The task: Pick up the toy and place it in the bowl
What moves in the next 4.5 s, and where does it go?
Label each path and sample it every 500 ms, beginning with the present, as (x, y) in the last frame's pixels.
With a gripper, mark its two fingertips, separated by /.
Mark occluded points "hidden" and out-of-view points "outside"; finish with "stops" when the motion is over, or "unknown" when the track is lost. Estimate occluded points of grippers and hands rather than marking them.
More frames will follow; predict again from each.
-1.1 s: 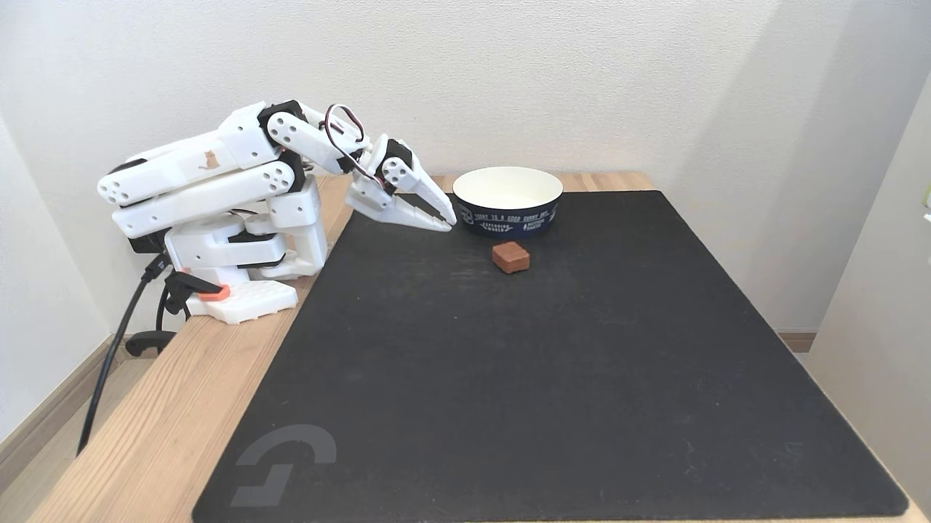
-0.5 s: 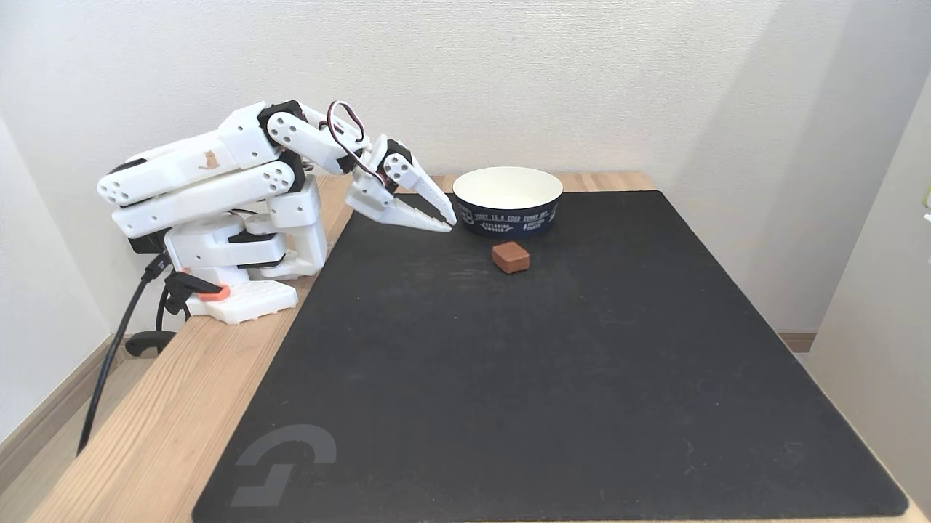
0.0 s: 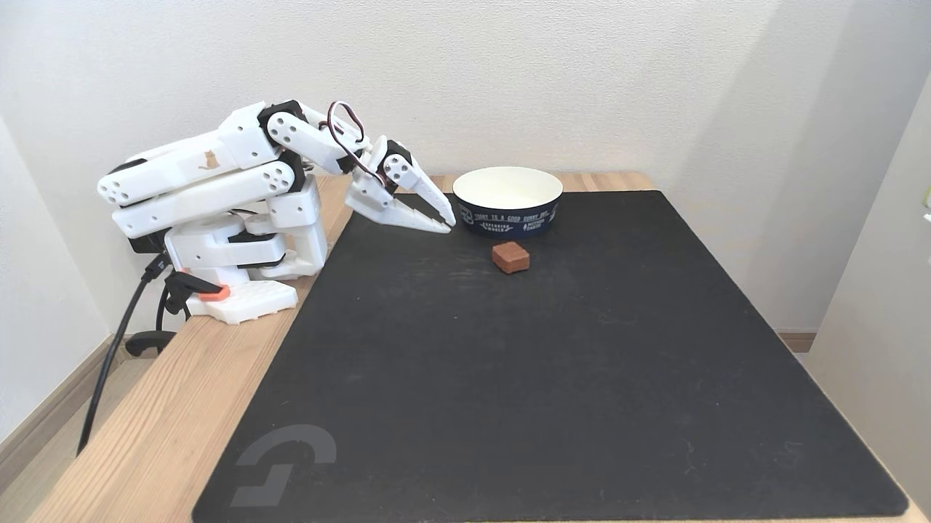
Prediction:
brown toy block: (511, 257) (511, 257) (511, 257) (510, 257) (510, 257) (512, 254) (523, 230) (512, 191) (511, 211) (511, 211)
white robot gripper: (449, 230)/(454, 222) (455, 229)/(483, 203) (460, 228)/(512, 184) (469, 244)/(521, 205) (479, 263)/(526, 236) (492, 275)/(532, 258) (511, 248)/(541, 233) (510, 196)/(529, 180) (509, 181)/(518, 169) (460, 215)/(465, 208)

